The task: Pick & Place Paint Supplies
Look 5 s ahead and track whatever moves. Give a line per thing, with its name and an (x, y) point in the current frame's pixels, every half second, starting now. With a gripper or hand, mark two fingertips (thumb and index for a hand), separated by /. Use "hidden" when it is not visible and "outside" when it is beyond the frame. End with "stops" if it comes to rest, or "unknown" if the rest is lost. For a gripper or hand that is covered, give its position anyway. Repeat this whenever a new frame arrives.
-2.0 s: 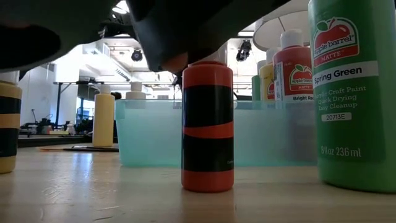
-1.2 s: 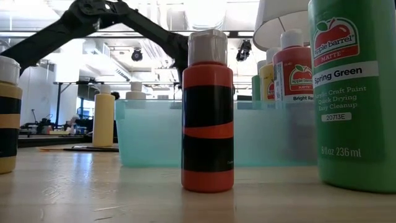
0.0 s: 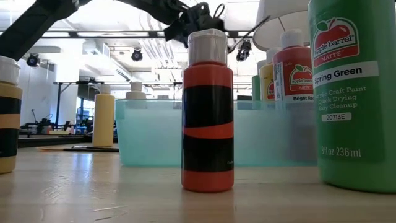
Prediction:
thin black paintbrush: (244, 37) (254, 24) (254, 25) (254, 26) (252, 23) (249, 13) (259, 6) (267, 11) (277, 11) (288, 8) (295, 6)
robot's left gripper: (227, 48)/(227, 48) (240, 34)/(240, 34) (237, 40)/(237, 40) (233, 43)/(233, 43) (233, 37)/(233, 37) (240, 19)/(240, 19) (250, 23)/(250, 23) (251, 35)/(251, 35) (254, 39)/(254, 39) (267, 11)/(267, 11) outside
robot's right gripper: outside outside outside (286, 6)/(286, 6) (276, 17)/(279, 3) (274, 23)/(276, 4) (287, 14)/(290, 15) (302, 4)/(301, 16) outside/(312, 8) outside/(316, 21) outside/(315, 18)

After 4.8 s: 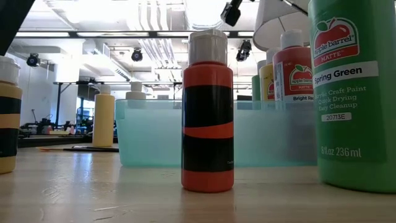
robot's left gripper: outside outside outside outside outside outside (236, 6)/(236, 9) outside outside outside outside
robot's right gripper: outside/(316, 19) outside/(308, 13) outside/(297, 9) outside/(284, 15) (283, 9)/(283, 11) (285, 8)/(284, 9) (293, 13)/(292, 13) outside outside outside outside

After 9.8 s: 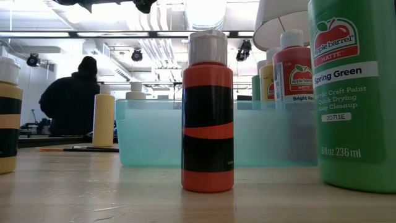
robot's left gripper: outside outside outside outside outside (180, 14)/(181, 11) (194, 41)/(196, 40) (197, 66)/(200, 66) (192, 69)/(195, 69) (195, 68)/(199, 68) (193, 78)/(199, 78)
robot's right gripper: outside outside outside outside outside/(327, 4) (310, 10)/(307, 14) (286, 23)/(284, 27) (277, 42)/(277, 43) (275, 48)/(277, 50) (277, 49)/(279, 51) (277, 50)/(278, 51)

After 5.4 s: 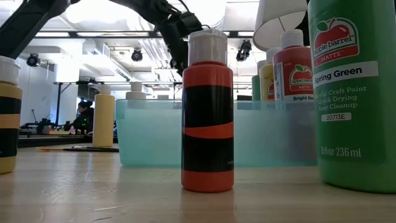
gloved human hand: outside outside outside outside outside (6, 69)/(129, 15) (6, 74)/(138, 16) (6, 83)/(154, 17) (1, 46)/(140, 19) (0, 34)/(127, 22) (0, 31)/(121, 24)
robot's left gripper: (192, 85)/(195, 86) (196, 90)/(195, 91) (193, 104)/(193, 105) (193, 123)/(189, 124) (196, 127)/(191, 128) (190, 142)/(185, 143) (189, 145)/(185, 146) (191, 145)/(188, 146) (192, 145)/(188, 146) (190, 146)/(187, 146) (188, 146)/(187, 146)

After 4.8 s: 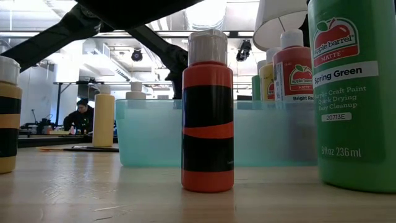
thin black paintbrush: hidden hidden hidden hidden hidden (241, 17) (255, 12) (269, 8) (269, 9) (269, 10) (264, 19)
robot's left gripper: (188, 146)/(186, 146) (187, 146)/(187, 146) (179, 126)/(179, 126) (186, 77)/(186, 77) (197, 30)/(197, 30) (225, 1)/(225, 1) outside outside outside outside outside
robot's right gripper: (278, 53)/(280, 55) (278, 53)/(279, 54) (278, 53)/(279, 54) (278, 52)/(280, 55) (274, 39)/(275, 43) (275, 5)/(272, 12) outside/(269, 11) outside outside outside outside/(244, 0)

